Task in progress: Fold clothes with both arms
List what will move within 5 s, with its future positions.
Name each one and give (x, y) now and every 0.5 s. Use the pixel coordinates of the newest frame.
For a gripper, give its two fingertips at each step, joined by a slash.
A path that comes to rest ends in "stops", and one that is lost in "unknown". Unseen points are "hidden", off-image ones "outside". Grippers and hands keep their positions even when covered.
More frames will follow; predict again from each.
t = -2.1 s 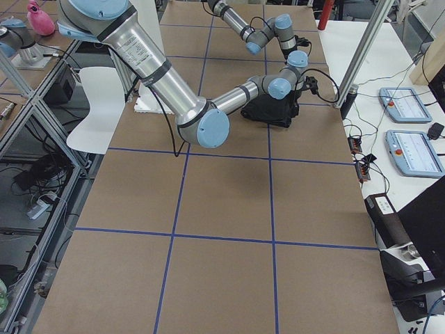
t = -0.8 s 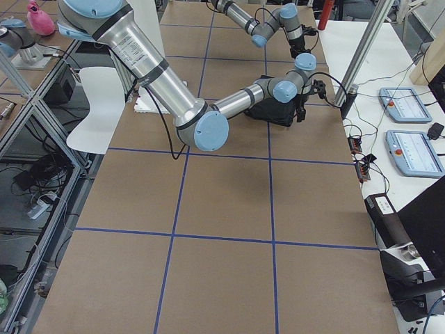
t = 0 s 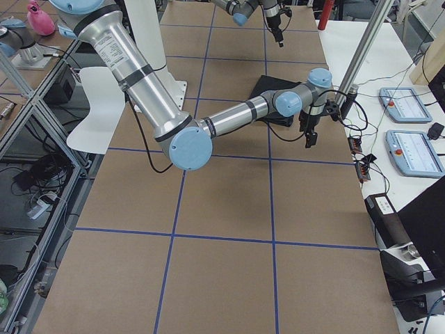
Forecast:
robot's left gripper: (278, 43)/(282, 48) (269, 23)/(269, 29) (265, 5)/(263, 11) outside/(261, 2) outside/(258, 3) outside/(253, 1) outside outside stops
robot's right gripper: (302, 131)/(307, 146) (295, 158)/(303, 176) (281, 185)/(287, 207) (274, 195)/(278, 218) (268, 206)/(273, 229) (257, 211)/(261, 235) (244, 199)/(246, 223) (243, 198)/(245, 223) (241, 206)/(243, 231) (239, 209)/(241, 233) (238, 210)/(240, 234)

